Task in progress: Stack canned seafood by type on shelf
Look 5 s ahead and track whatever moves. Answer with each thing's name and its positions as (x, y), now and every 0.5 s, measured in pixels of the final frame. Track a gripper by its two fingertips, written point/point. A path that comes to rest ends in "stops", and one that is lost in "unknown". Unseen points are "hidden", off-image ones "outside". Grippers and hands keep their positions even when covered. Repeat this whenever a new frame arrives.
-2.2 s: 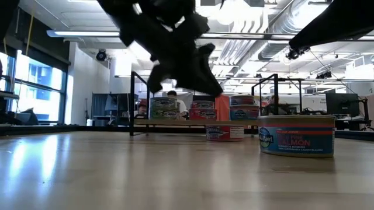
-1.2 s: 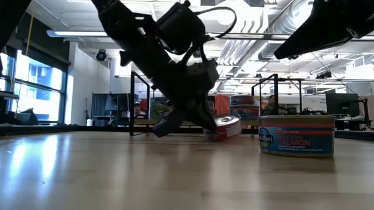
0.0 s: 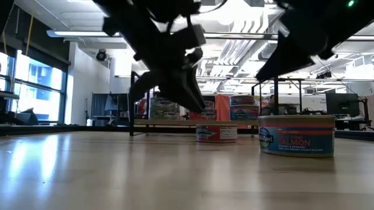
red seafood can: (217, 134) (216, 133) (211, 131) (206, 132) (205, 132) (204, 131) (200, 128) (204, 114) (208, 97) (206, 96) (205, 101)
robot's left gripper: (204, 107)/(201, 111) (193, 121)/(185, 125) (193, 126)/(191, 133) (177, 132)/(170, 144) (200, 122)/(193, 137) (198, 138)/(197, 140) (190, 126)/(190, 126) (201, 108)/(201, 108) (209, 82)/(209, 82) (204, 88)/(204, 88) (205, 95)/(205, 95)
robot's right gripper: (258, 77)/(263, 76) (244, 118)/(250, 107) (223, 139)/(224, 135) (223, 145)/(225, 140) (222, 145)/(224, 140) (220, 143)/(221, 138) (227, 122)/(228, 119) (250, 108)/(252, 108) (262, 97)/(265, 98) stops

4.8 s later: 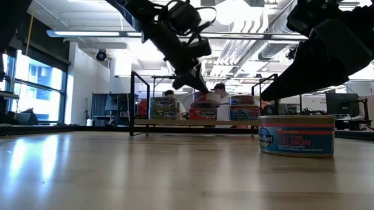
blue pink salmon can: (296, 136) (296, 136) (296, 136) (296, 136) (254, 133) (238, 131) stops
robot's left gripper: (205, 92)/(205, 92) (203, 93)/(203, 95) (202, 69)/(202, 71) (221, 96)/(220, 97) (238, 121)/(238, 121) (210, 109)/(210, 109) (212, 135)/(212, 135) (216, 105)/(216, 105) (189, 125)/(188, 127) (187, 134)/(187, 135) (210, 102)/(208, 105)
robot's right gripper: (262, 97)/(265, 98) (262, 97)/(266, 98) (267, 76)/(269, 82) outside/(364, 129) (291, 133)/(297, 132) (268, 117)/(270, 120) (268, 123)/(274, 117) (252, 90)/(258, 92) (241, 122)/(236, 109) (237, 130)/(234, 125) (240, 123)/(240, 123)

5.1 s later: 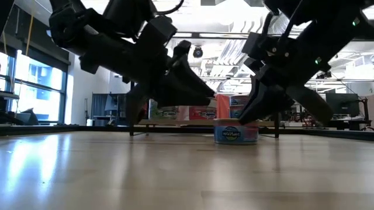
blue pink salmon can: (236, 131) (232, 127) (233, 126) (225, 130) (219, 131) (221, 129) (220, 132) (218, 132) (218, 132) (209, 132) (220, 132)
robot's left gripper: (213, 96)/(210, 103) (219, 115)/(214, 127) (217, 124)/(217, 125) (219, 119)/(219, 119) (224, 95)/(224, 95) (178, 73)/(178, 73) (152, 95)/(152, 95) (160, 87)/(160, 87) (168, 105)/(168, 105) (179, 119)/(179, 119) (171, 111)/(171, 111)
robot's right gripper: (241, 121)/(241, 121) (235, 114)/(235, 114) (228, 108)/(227, 106) (232, 136)/(224, 121) (222, 139)/(222, 138) (227, 123)/(227, 123) (218, 96)/(218, 95) (233, 87)/(233, 86) (221, 112)/(228, 120) (216, 131)/(217, 132) (222, 122)/(222, 122)

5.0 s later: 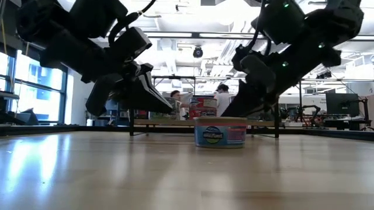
blue pink salmon can: (220, 132) (221, 126) (222, 125) (224, 125) (224, 127) (224, 131) (225, 133) (223, 130) (225, 125) (224, 132) (224, 132)
robot's left gripper: (171, 111)/(171, 111) (183, 87)/(182, 87) (204, 96)/(195, 110) (212, 122)/(209, 128) (212, 123)/(212, 123) (217, 97)/(217, 97) (218, 91)/(218, 91) (190, 71)/(190, 71) (160, 65)/(160, 65) (152, 80)/(152, 80) (151, 81)/(151, 81)
robot's right gripper: (222, 122)/(222, 122) (222, 105)/(222, 105) (222, 104)/(222, 104) (223, 105)/(223, 105) (222, 101)/(224, 103) (242, 80)/(235, 79) (232, 117)/(227, 109) (220, 133)/(219, 130) (224, 122)/(224, 122) (226, 107)/(226, 107) (241, 112)/(238, 104)

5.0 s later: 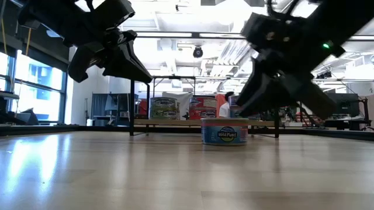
blue pink salmon can: (224, 132) (224, 132) (224, 131) (221, 131) (223, 115) (236, 87) (240, 93) (242, 97) stops
robot's left gripper: (151, 81)/(151, 81) (151, 81)/(151, 81) (151, 81)/(151, 81) (151, 81)/(151, 81) (151, 81)/(151, 81) (151, 81)/(151, 81) (151, 81)/(151, 81) (151, 81)/(151, 81) (150, 79)/(150, 79) (130, 39)/(130, 39) (120, 30)/(120, 30)
robot's right gripper: (241, 112)/(238, 104) (225, 126)/(222, 117) (225, 130)/(225, 129) (219, 121)/(219, 121) (216, 109)/(216, 109) (231, 77)/(231, 77) (233, 81)/(233, 81) (237, 91)/(237, 91) (236, 78)/(239, 74) (229, 47)/(230, 51) (266, 11)/(263, 20)

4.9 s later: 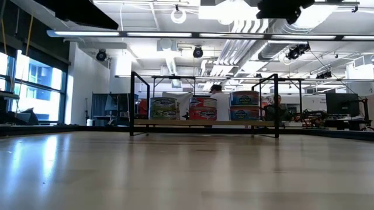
robot's left gripper: (119, 28)/(119, 28) (120, 54)/(120, 54) (109, 59)/(109, 59) (110, 55)/(110, 55) (105, 53)/(105, 53) (93, 49)/(93, 49) (88, 51)/(88, 51) stops
robot's right gripper: (256, 8)/(254, 16) (287, 48)/(283, 53) (303, 35)/(300, 39) (315, 37)/(309, 41) (312, 40)/(307, 43) (312, 40)/(307, 43) (312, 42)/(307, 46) (312, 42)/(307, 46) (312, 42)/(307, 46) (299, 53)/(296, 54) (299, 53)/(296, 55)

